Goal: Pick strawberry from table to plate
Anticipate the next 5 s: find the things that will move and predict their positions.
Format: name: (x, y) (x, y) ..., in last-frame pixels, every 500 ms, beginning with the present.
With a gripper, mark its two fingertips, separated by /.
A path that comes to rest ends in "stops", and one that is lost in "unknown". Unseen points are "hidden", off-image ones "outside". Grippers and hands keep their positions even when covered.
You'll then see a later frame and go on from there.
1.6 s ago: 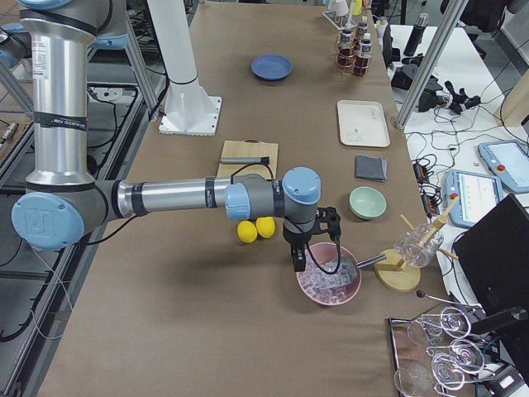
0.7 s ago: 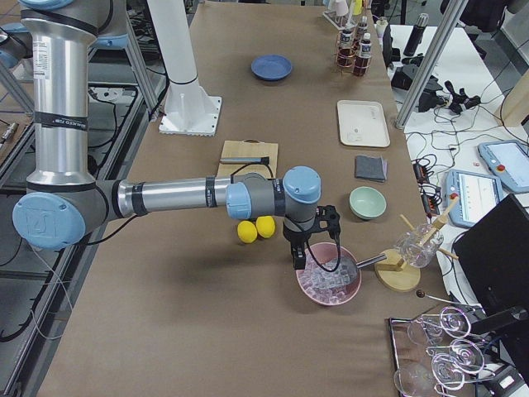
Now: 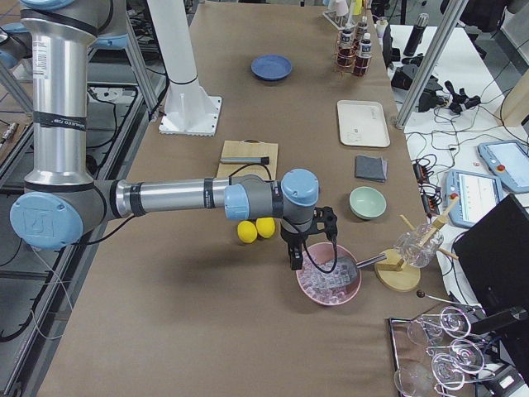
blue plate: (271, 67) (271, 67) (271, 67) (271, 67) (271, 67) (272, 68) (279, 72) (285, 76) (293, 87) (293, 98) (290, 109)
right gripper: (296, 270)/(296, 265) (299, 255)/(299, 250) (302, 240)/(302, 236) (304, 229)/(304, 225) (303, 223)/(303, 219) (303, 218)/(303, 214) (310, 212)/(310, 208) (317, 205)/(316, 201) (326, 196)/(324, 191) (324, 194)/(323, 190) (319, 196)/(317, 191)
left gripper: (302, 6)/(303, 6) (294, 26)/(296, 25) (287, 47)/(288, 45) (282, 59)/(283, 57) (280, 60)/(280, 57) (278, 59)/(279, 57) (282, 62)/(283, 60) (286, 65)/(287, 62) (292, 76)/(293, 73) (291, 86)/(291, 83) (287, 95)/(287, 93)

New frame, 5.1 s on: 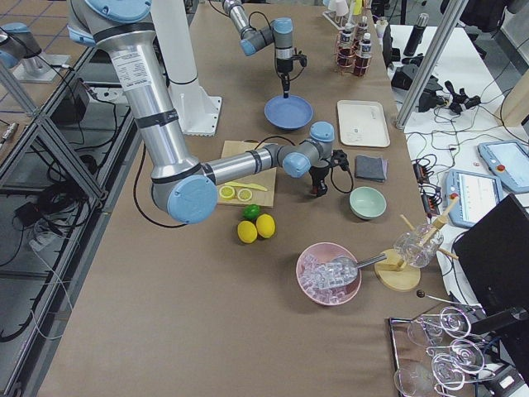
small red strawberry: (315, 190) hidden hidden hidden hidden hidden hidden (288, 117) stops
right gripper: (317, 197)/(316, 192) (314, 169)/(313, 165) (310, 141)/(310, 137) (305, 123)/(304, 120) (296, 120)/(295, 117) (290, 118)/(290, 115) (304, 125)/(303, 123) (318, 133)/(317, 130) (325, 192)/(325, 188) (332, 259)/(331, 254) (331, 292)/(330, 286)
left gripper: (286, 98)/(286, 95) (292, 92)/(292, 89) (299, 87)/(299, 84) (305, 80)/(305, 77) (312, 71)/(311, 68) (318, 61)/(317, 58) (324, 44)/(324, 42) (330, 28)/(330, 25) outside outside outside

